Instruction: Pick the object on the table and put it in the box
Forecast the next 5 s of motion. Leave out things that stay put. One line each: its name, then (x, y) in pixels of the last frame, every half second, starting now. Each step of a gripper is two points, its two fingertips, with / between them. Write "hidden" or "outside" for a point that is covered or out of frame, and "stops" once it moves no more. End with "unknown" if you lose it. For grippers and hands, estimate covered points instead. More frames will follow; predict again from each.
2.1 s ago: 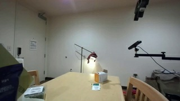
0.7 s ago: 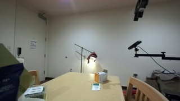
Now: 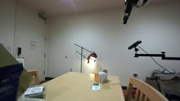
gripper: (124, 24)/(124, 21) (117, 31)/(118, 28) (114, 34)/(114, 31) (114, 34)/(113, 32) (109, 40)/(103, 39) (104, 48)/(98, 48) (100, 49)/(98, 50) (97, 48)/(94, 50) (96, 49)/(94, 51) (92, 55)/(91, 58) (90, 62)/(90, 66)

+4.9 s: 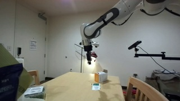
gripper: (90, 61)/(90, 64) (90, 69)/(91, 72) (92, 73)/(94, 77) (93, 75)/(94, 78) (96, 85)/(97, 88) (98, 84)/(98, 87) (96, 81)/(96, 84) (93, 84)/(93, 87) (93, 83)/(93, 87) (93, 81)/(92, 85) (92, 84)/(91, 87)

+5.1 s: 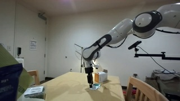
gripper: (92, 84)/(91, 87) (94, 85)/(93, 88) (96, 85)/(94, 88) (97, 83)/(95, 87) (102, 84)/(100, 87) (103, 85)/(101, 89) (104, 86)/(102, 89) (104, 86)/(101, 89) (102, 85)/(99, 88) (99, 85)/(96, 88) (98, 86)/(94, 89)

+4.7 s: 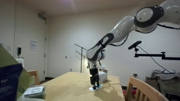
white and green tea packet: (94, 88) (93, 88) (91, 88) (90, 88) (92, 87) (94, 86) (97, 85) (100, 84) (105, 81) (111, 76) (118, 73)
white and green tea packet: (98, 86) (97, 86) (96, 87) (94, 87) (94, 87) (95, 86) stops
gripper: (98, 86)/(95, 89) (97, 86)/(94, 89) (96, 87)/(94, 88) (94, 88)/(94, 88) (94, 87)/(94, 87) (99, 84)/(99, 84) (102, 83)/(102, 83) (103, 83)/(103, 84) (109, 78)/(109, 78) (114, 72)/(114, 72) (121, 70)/(121, 70)

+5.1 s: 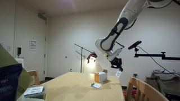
white and green tea packet: (119, 73) (122, 73) (123, 72) (125, 67) (121, 62) (119, 60) (120, 58) (117, 54) (110, 54) (107, 55) (106, 56)
gripper: (122, 70)/(122, 70) (125, 70)/(125, 70) (126, 69)/(126, 69) (128, 65)/(128, 65) (123, 59)/(123, 59) (121, 58)/(121, 58) (122, 57)/(122, 57) (121, 52)/(120, 52) (112, 53)/(112, 53) (109, 54)/(108, 54) (109, 55)/(109, 55)

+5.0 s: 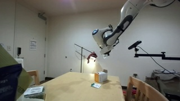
white and green tea packet: (106, 56) (101, 58) (98, 63) (99, 67) (102, 67) (101, 70) (102, 70) (104, 70) (105, 70) (104, 71) (103, 73)
gripper: (109, 55)/(109, 55) (104, 57)/(104, 57) (101, 62)/(101, 62) (102, 65)/(102, 65) (105, 65)/(104, 65) (105, 67)/(105, 67) (106, 67)/(106, 67) (107, 67)/(107, 67) (109, 66)/(109, 67) (108, 68)/(108, 68) (106, 69)/(106, 69)

